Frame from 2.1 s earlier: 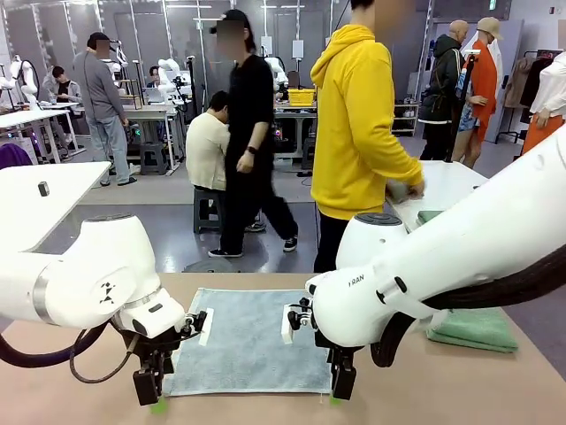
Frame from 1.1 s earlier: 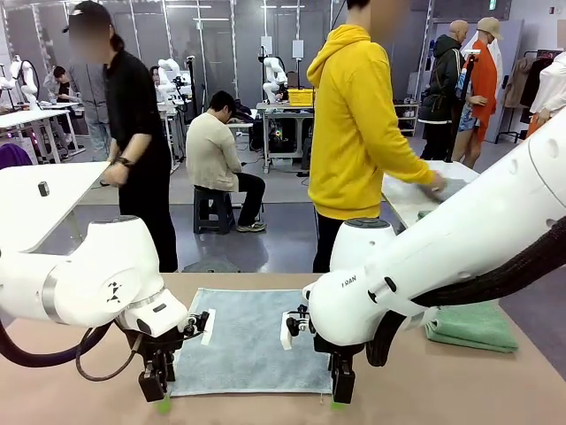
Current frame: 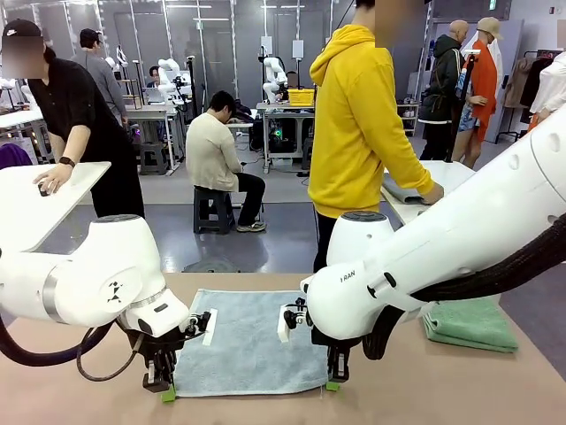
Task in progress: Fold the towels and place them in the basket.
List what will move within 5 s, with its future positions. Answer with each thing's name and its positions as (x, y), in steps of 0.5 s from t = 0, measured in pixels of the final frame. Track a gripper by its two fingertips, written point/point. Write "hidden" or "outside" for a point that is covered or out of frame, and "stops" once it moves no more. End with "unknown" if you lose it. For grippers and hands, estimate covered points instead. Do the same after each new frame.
light blue towel: (253, 343) (251, 344) (248, 345) (248, 343) (250, 337) (252, 331) (252, 326) (253, 319) stops
robot's left gripper: (172, 399)/(173, 396) (171, 391)/(172, 388) (166, 376)/(167, 373) (166, 377)/(168, 374) (177, 348)/(178, 345) (192, 308)/(192, 306) (194, 294)/(194, 293) (189, 290)/(189, 289) (188, 294)/(188, 292) (189, 298)/(188, 296) (194, 298)/(194, 296)
robot's right gripper: (331, 388)/(331, 391) (330, 380)/(330, 382) (324, 355)/(324, 358) (323, 359)/(323, 362) (320, 334)/(320, 336) (313, 306)/(313, 308) (310, 294)/(310, 295) (314, 290)/(314, 291) (319, 293)/(318, 294) stops

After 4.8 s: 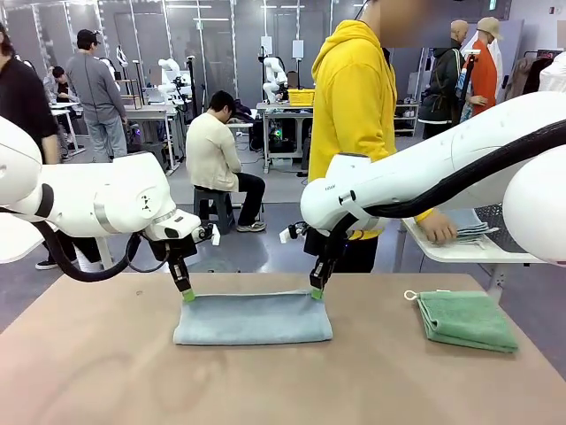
robot's left gripper: (192, 298)/(191, 297) (196, 297)/(196, 296) (200, 298)/(196, 281) (202, 287)/(197, 268) (202, 289)/(196, 270) (203, 287)/(197, 268) (203, 282)/(195, 264) (179, 289)/(165, 273) (148, 298)/(131, 284) (149, 300)/(133, 285) (143, 301)/(128, 284)
robot's right gripper: (318, 296)/(317, 297) (320, 297)/(318, 299) (323, 286)/(311, 300) (322, 277)/(309, 294) (323, 276)/(309, 295) (323, 276)/(309, 295) (323, 277)/(309, 295) (335, 279)/(309, 292) (341, 291)/(307, 299) (341, 292)/(307, 299) (348, 302)/(312, 305)

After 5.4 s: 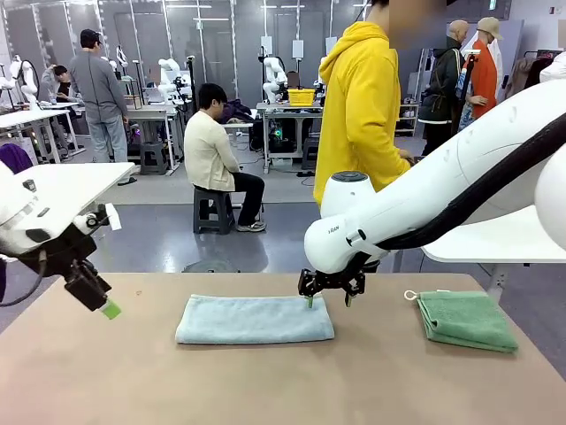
light blue towel: (256, 321) (256, 321) (256, 320) (259, 320) (265, 319) (266, 319) (285, 319) (316, 315) (312, 313) (300, 316) (291, 318)
robot's right gripper: (346, 306)/(310, 305) (344, 310)/(309, 309) (340, 315)/(310, 314) (333, 313)/(312, 312) (326, 312)/(322, 311) (326, 311)/(323, 311) (342, 307)/(339, 307) (372, 284)/(369, 284) (341, 273)/(338, 274) (304, 283)/(301, 284) (273, 296)/(270, 297)

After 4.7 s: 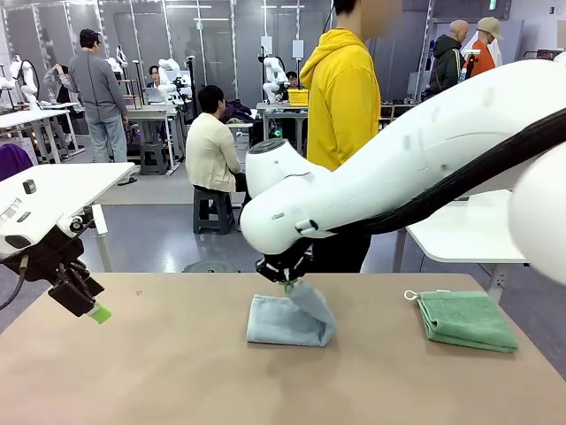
light blue towel: (295, 317) (288, 319) (285, 320) stops
robot's right gripper: (289, 290)/(286, 291) (268, 300)/(265, 300) (274, 299)/(246, 301) (276, 296)/(244, 298) (279, 294)/(243, 296) (279, 294)/(243, 296) (279, 294)/(243, 296) (277, 293)/(241, 294) (297, 281)/(257, 276) (337, 303)/(302, 288) (335, 315)/(307, 293)

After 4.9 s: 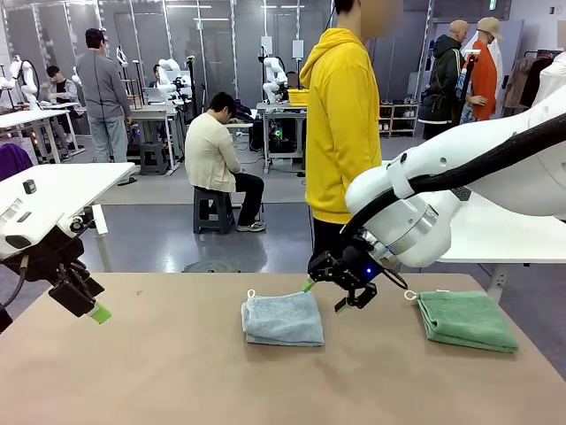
light blue towel: (283, 320) (283, 320) (283, 320) (282, 320) (278, 319) (273, 319) (273, 319) (272, 319) (278, 317) (309, 306) (364, 286)
robot's right gripper: (334, 312)/(305, 291) (334, 324)/(310, 300) (327, 323)/(304, 299) (315, 321)/(299, 303) (306, 321)/(296, 308) (298, 316)/(297, 314) (298, 316)/(297, 314) (296, 316)/(295, 315) (297, 315)/(296, 313) (326, 283)/(324, 282) (373, 257)/(371, 256)

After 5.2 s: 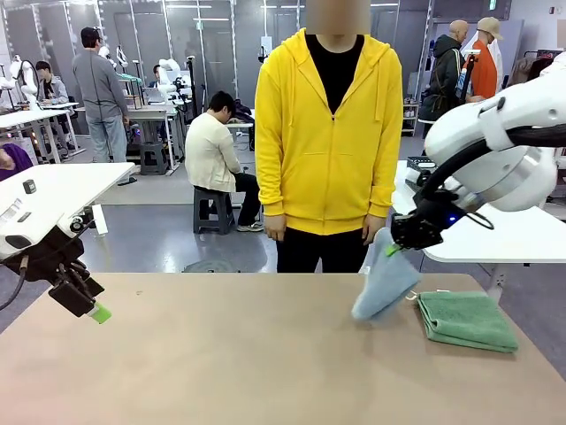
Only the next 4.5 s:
light blue towel: (386, 278) (423, 281) (440, 288) (450, 295) (454, 301) (457, 304) stops
robot's right gripper: (393, 254)/(392, 253) (432, 254)/(430, 253) (452, 260)/(450, 260) (464, 273)/(462, 272) (471, 282)/(465, 280) (491, 291)/(461, 281) (514, 280)/(474, 275) (500, 272)/(459, 271) (505, 273)/(464, 271) (506, 273)/(464, 271)

